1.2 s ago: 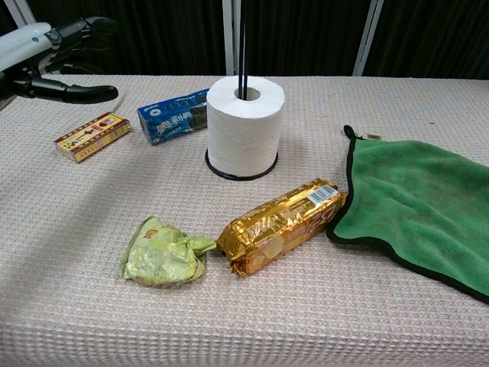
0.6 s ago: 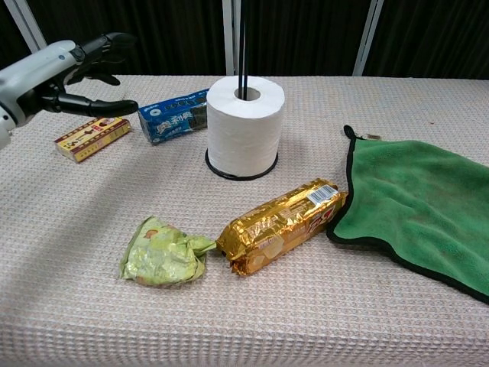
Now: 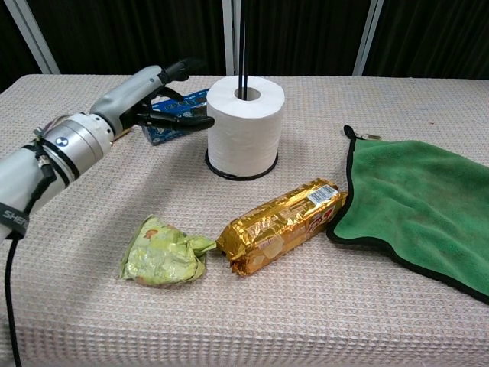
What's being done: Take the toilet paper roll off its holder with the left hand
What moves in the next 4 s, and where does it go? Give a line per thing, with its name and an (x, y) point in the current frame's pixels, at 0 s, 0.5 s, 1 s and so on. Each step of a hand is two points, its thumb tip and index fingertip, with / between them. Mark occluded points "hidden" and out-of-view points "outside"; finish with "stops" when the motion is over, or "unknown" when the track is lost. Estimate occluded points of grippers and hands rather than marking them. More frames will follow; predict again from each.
white toilet paper roll: (244, 126) (244, 126) (243, 116) (244, 86) hidden (42, 4) (50, 142) (57, 168) (57, 168)
black wire roll holder: (242, 98) (242, 97) (242, 94) (245, 92) (252, 88) stops
left five-fingered robot hand: (213, 122)/(205, 64) (244, 129)/(235, 70) (244, 129)/(238, 58) (248, 99)/(241, 31) outside outside (47, 165)/(48, 80) (43, 175)/(38, 73) outside

